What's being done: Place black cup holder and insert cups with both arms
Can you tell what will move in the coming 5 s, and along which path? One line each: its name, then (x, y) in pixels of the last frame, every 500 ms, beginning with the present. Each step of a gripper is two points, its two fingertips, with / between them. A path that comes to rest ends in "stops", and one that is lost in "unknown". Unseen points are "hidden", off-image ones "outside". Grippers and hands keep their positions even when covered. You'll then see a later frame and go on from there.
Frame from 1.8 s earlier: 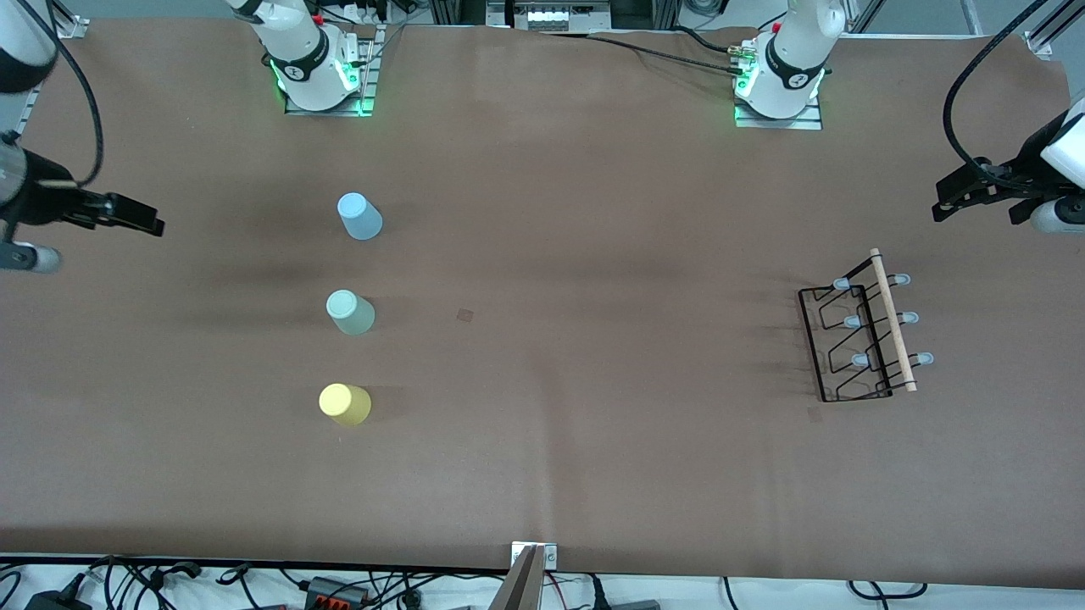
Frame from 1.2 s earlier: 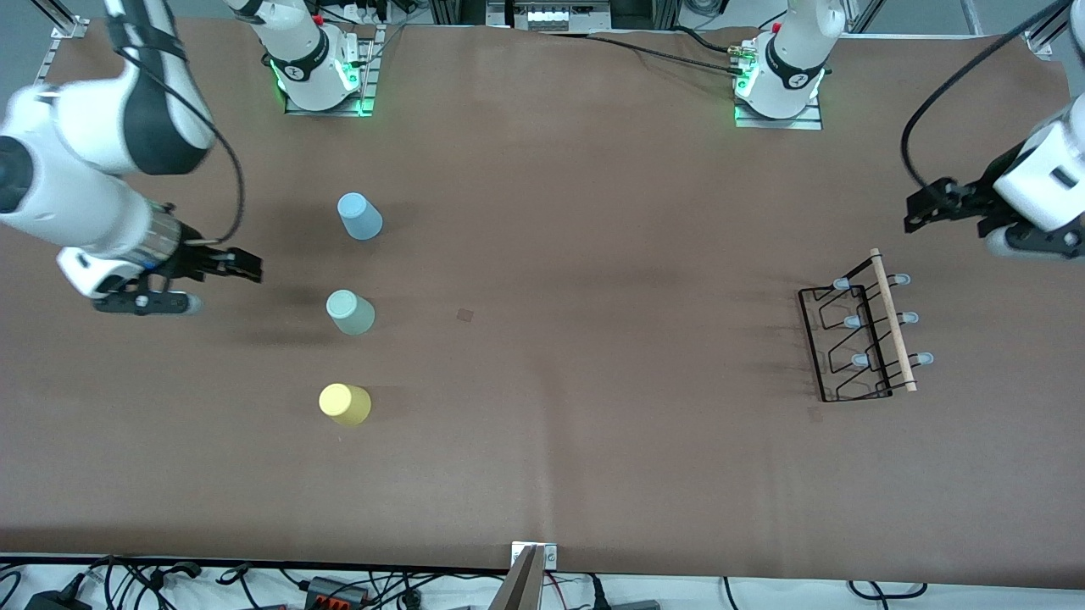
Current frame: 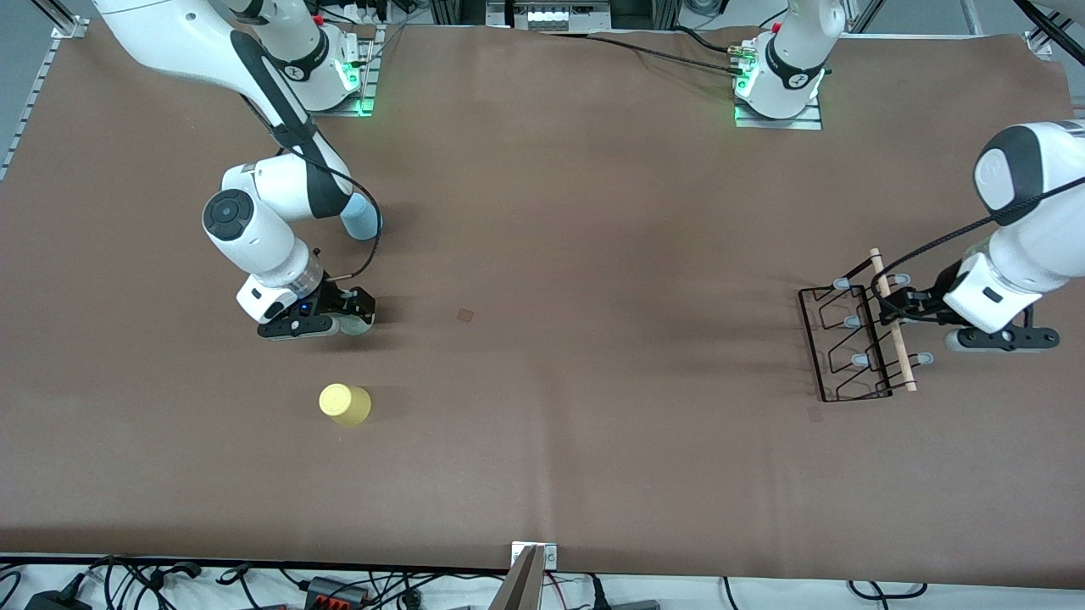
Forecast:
black wire cup holder with wooden handle: (861, 332) (861, 332) (862, 332) (864, 331) (887, 329) (776, 317) (662, 305) (590, 295) (579, 295) (570, 295) (570, 295)
pale green cup: (351, 312) (351, 312) (351, 312) (351, 312) (345, 309) (316, 286) (290, 266) (293, 266) (293, 266) (311, 263) (400, 249)
robot's left gripper: (883, 321)/(937, 321) (878, 312)/(916, 311) (879, 304)/(894, 304) (884, 304)/(892, 303) (914, 298)/(923, 298) (796, 283)/(806, 285) (668, 264)/(678, 264) (590, 258)/(599, 259) (569, 265)/(578, 265) (556, 266)/(587, 268) (617, 261)/(674, 269)
robot's right gripper: (323, 326)/(367, 321) (326, 323)/(369, 318) (327, 316)/(370, 312) (331, 312)/(369, 309) (327, 306)/(359, 302) (288, 275)/(325, 272) (264, 258)/(304, 254) (266, 257)/(307, 254) (266, 256)/(307, 253) (267, 256)/(307, 253) (348, 243)/(386, 247)

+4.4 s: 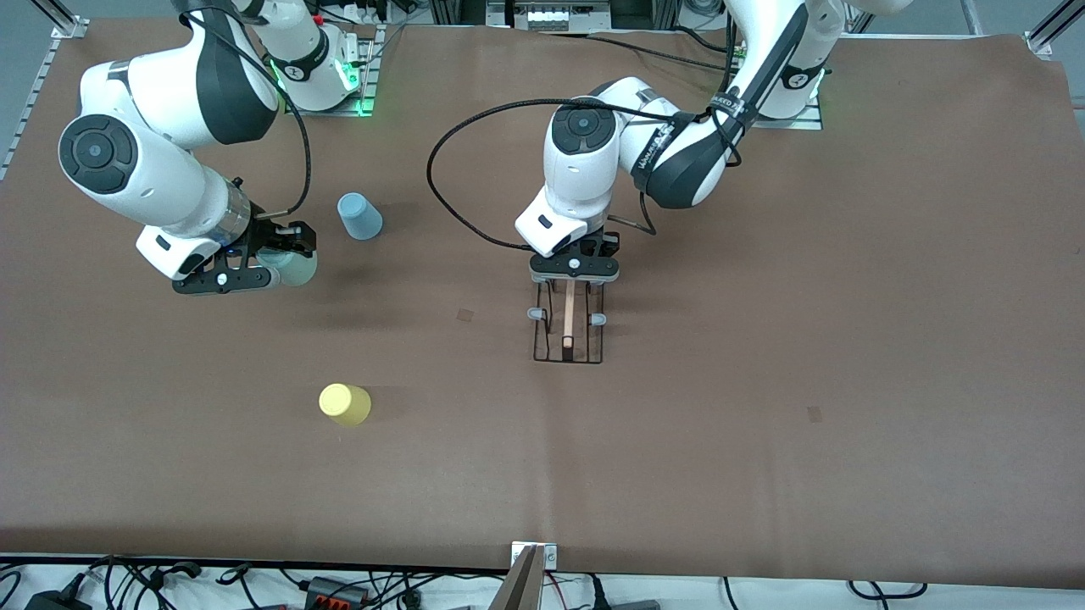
pale green cup: (293, 266) (383, 252) (470, 239) (516, 238) (541, 245) stops
robot's left gripper: (559, 265)/(582, 266) (596, 265)/(651, 271) (735, 245)/(796, 260) (824, 260)/(886, 273) (848, 259)/(912, 273) (891, 274)/(959, 285) (895, 271)/(963, 279) stops
robot's right gripper: (267, 256)/(307, 253) (324, 248)/(362, 251) (462, 222)/(496, 233) (515, 220)/(546, 232) (529, 228)/(561, 240) (513, 235)/(557, 250) (353, 291)/(405, 299) (245, 339)/(297, 339) (265, 379)/(315, 377) (308, 393)/(356, 387) (316, 406)/(362, 399)

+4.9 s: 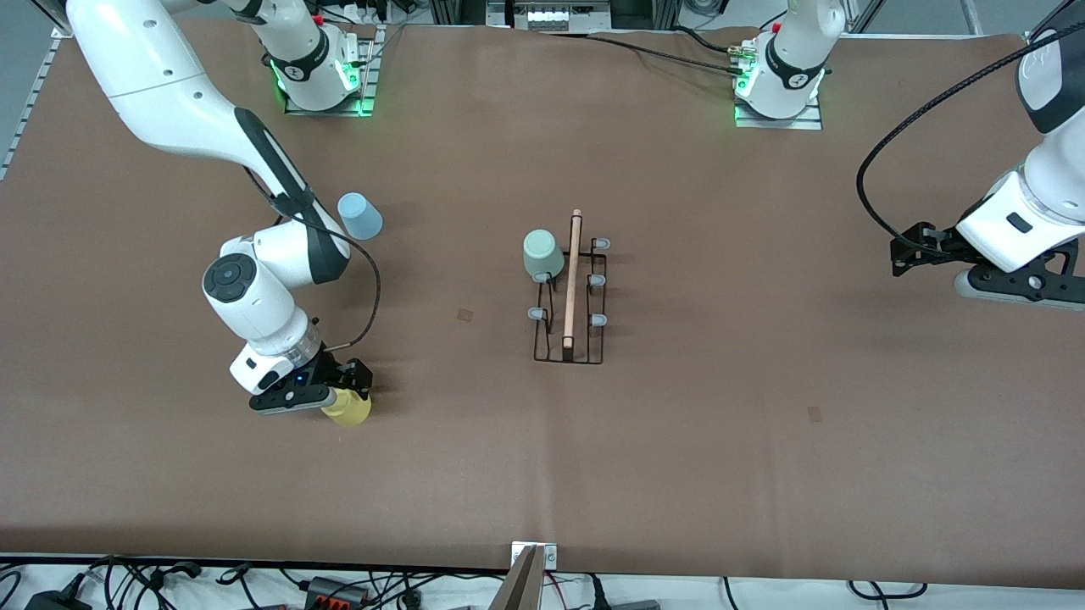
yellow cup: (344, 403) (346, 406) (377, 365) (497, 302) (526, 304) (544, 309) (543, 319) stops
robot's left gripper: (896, 271)/(966, 279) (902, 272)/(972, 280) (907, 273)/(979, 281) (905, 272)/(978, 281) (906, 272)/(978, 281) (908, 272)/(981, 281) (904, 269)/(977, 279) (907, 256)/(979, 265) (908, 250)/(976, 258) (915, 226)/(986, 234) (911, 222)/(981, 230)
robot's right gripper: (317, 404)/(363, 397) (326, 409)/(359, 404) (349, 365)/(387, 363) (480, 295)/(517, 298) (505, 298)/(541, 302) (526, 303)/(562, 305) (497, 308)/(548, 314) (271, 294)/(330, 309) (84, 218)/(146, 235) (78, 219)/(142, 228) (88, 220)/(152, 227)

